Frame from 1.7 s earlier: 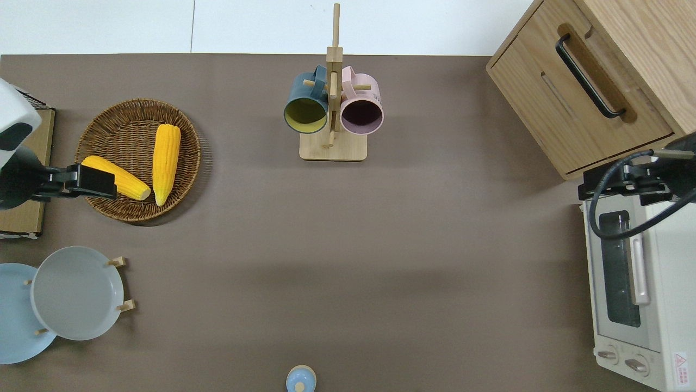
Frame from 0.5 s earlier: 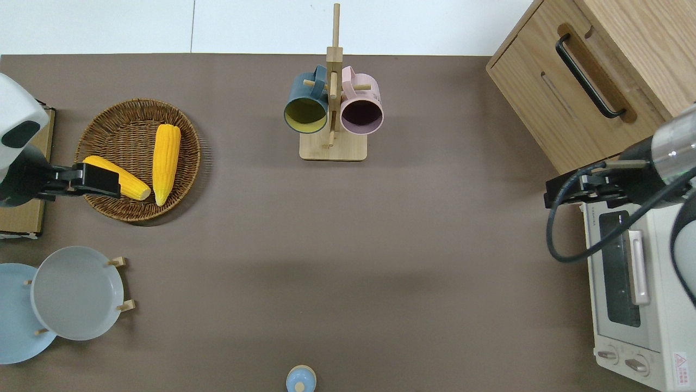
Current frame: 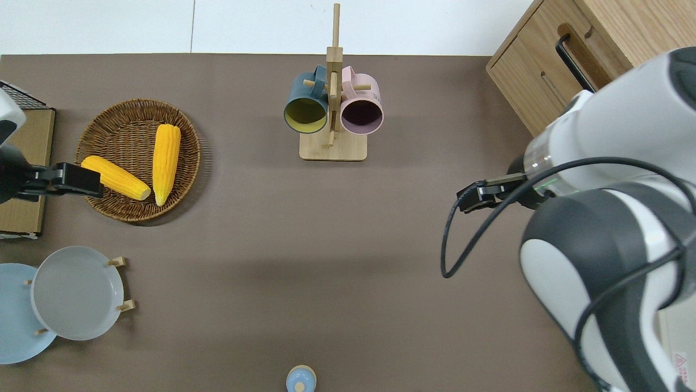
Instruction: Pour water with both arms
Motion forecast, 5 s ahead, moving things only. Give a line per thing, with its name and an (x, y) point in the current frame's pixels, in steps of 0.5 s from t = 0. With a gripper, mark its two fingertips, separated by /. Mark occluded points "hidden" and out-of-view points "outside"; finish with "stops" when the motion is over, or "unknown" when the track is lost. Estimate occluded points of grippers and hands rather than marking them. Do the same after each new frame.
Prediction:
pink mug: (361, 105) (361, 105) (361, 105) (361, 104) (361, 104) (361, 103) (361, 102) (362, 101) (363, 100) (366, 98) (380, 98)
right gripper: (459, 198)/(463, 210) (425, 178)/(430, 189) (391, 158)/(397, 169) (360, 139)/(367, 149) (362, 130)/(370, 139) (363, 121)/(373, 130) (364, 113)/(377, 122) (366, 113)/(378, 120) (367, 112)/(380, 119) (370, 112)/(383, 117) (384, 111)/(397, 117)

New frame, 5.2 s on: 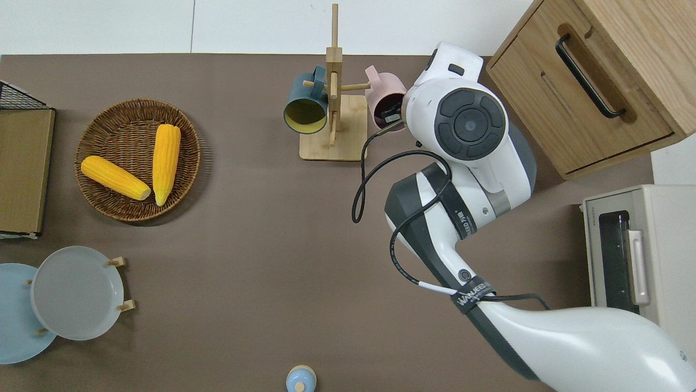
pink mug: (387, 98) (428, 93) (438, 118) (409, 177) (353, 220) (295, 231) (261, 234) (249, 234) stops
white and clear water bottle: hidden hidden (2, 186) (23, 199) (41, 215) (51, 227) (59, 233) (63, 234) stops
left gripper: outside outside outside (59, 203)/(57, 222) (69, 214)/(65, 231) (81, 228)/(77, 243) (90, 234)/(86, 249) (95, 235)/(90, 250) stops
right gripper: (391, 112)/(405, 118) (434, 105)/(448, 111) (447, 130)/(461, 136) (415, 185)/(430, 189) (357, 223)/(372, 226) (297, 231)/(313, 234) (260, 236)/(276, 238) (247, 236)/(264, 239) (242, 232)/(264, 235) (282, 216)/(303, 223) (352, 192)/(367, 205)

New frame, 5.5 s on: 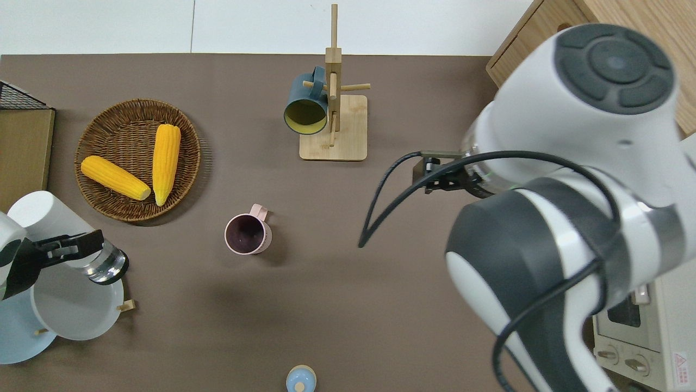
white and clear water bottle: (70, 237) (106, 245) (158, 257) (198, 272) (218, 273) (226, 273) (229, 274) (229, 276) stops
left gripper: (101, 238)/(97, 254) (136, 249)/(130, 263) (185, 264)/(174, 275) (223, 282)/(203, 288) (241, 280)/(215, 287) (250, 276)/(219, 284) (253, 274)/(220, 281) (253, 273)/(217, 278) (252, 272)/(215, 275) stops
right gripper: (416, 170)/(426, 188) (524, 174)/(527, 190) (576, 171)/(577, 186) stops

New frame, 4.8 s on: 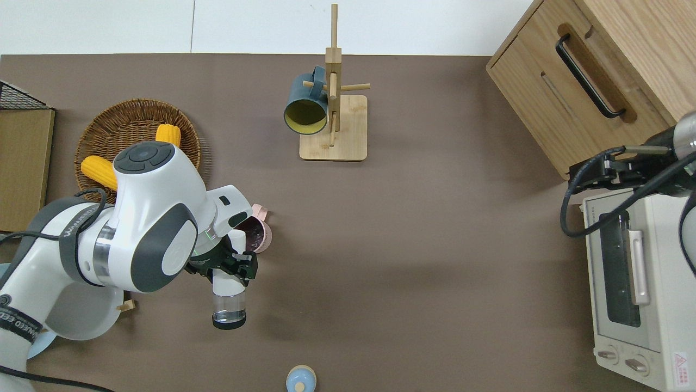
white and clear water bottle: (229, 279) (227, 282) (225, 282) (224, 277) (224, 275) (228, 269) (155, 232) (62, 183) (5, 154) hidden hidden
left gripper: (253, 270)/(214, 273) (251, 273)/(211, 276) (249, 273)/(209, 277) (249, 269)/(209, 274) (248, 278)/(220, 285) (252, 273)/(226, 281) (180, 233)/(167, 246) (77, 175)/(71, 193) (13, 139)/(11, 160) outside outside

